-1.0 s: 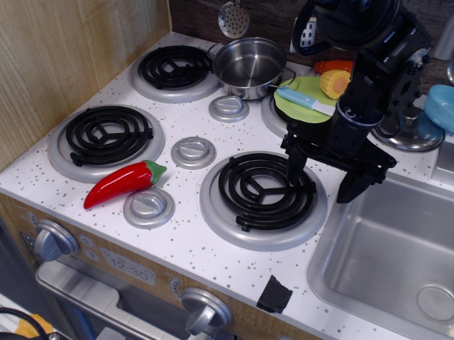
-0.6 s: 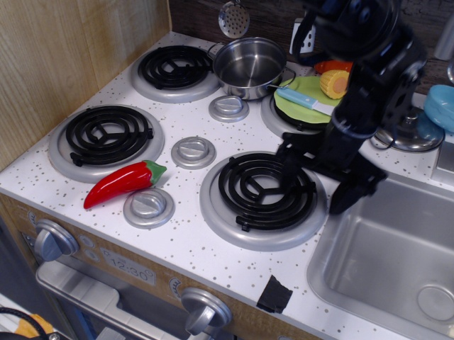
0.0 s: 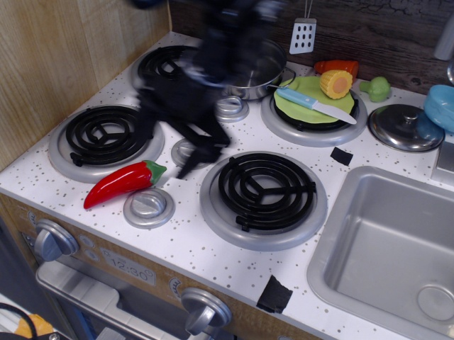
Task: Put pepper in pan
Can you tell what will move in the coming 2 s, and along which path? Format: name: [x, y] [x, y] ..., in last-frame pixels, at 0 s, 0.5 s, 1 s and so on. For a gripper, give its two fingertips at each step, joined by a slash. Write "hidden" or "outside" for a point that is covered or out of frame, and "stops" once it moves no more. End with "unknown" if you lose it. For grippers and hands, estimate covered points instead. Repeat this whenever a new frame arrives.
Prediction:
red chili pepper: [125, 181] [125, 181] [125, 180] [148, 150] [185, 102]
black robot gripper: [138, 147]/[179, 178] [69, 157]/[103, 191] [83, 183]/[105, 206] [112, 164]/[130, 180] [152, 114]/[169, 128]

